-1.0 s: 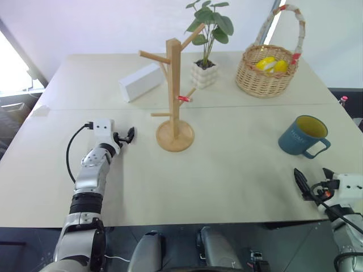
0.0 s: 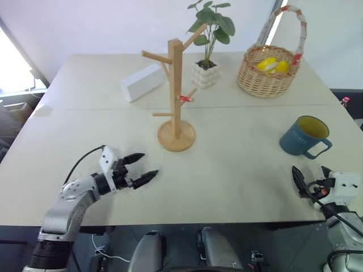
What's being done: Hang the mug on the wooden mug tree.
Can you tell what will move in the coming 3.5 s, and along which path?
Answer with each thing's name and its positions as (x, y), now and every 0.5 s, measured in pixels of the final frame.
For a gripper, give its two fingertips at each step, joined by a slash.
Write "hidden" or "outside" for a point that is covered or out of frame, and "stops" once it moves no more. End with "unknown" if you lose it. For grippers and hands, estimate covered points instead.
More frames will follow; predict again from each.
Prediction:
blue mug with yellow-green interior: (303, 136) (303, 136) (303, 136) (263, 136) (223, 136) (192, 128) (183, 121) (177, 115)
left gripper: (145, 154)/(159, 170) (176, 157)/(187, 181) (194, 157)/(204, 185) (176, 149)/(188, 173) (159, 142)/(172, 162) (139, 132)/(155, 149) (135, 130)/(151, 147) (137, 120)/(153, 139)
right gripper: (293, 165)/(321, 166) (301, 156)/(322, 159) (307, 148)/(318, 153) (272, 137)/(280, 138) (237, 126)/(241, 123) (206, 111)/(208, 107) (195, 103)/(197, 99) (189, 97)/(191, 94)

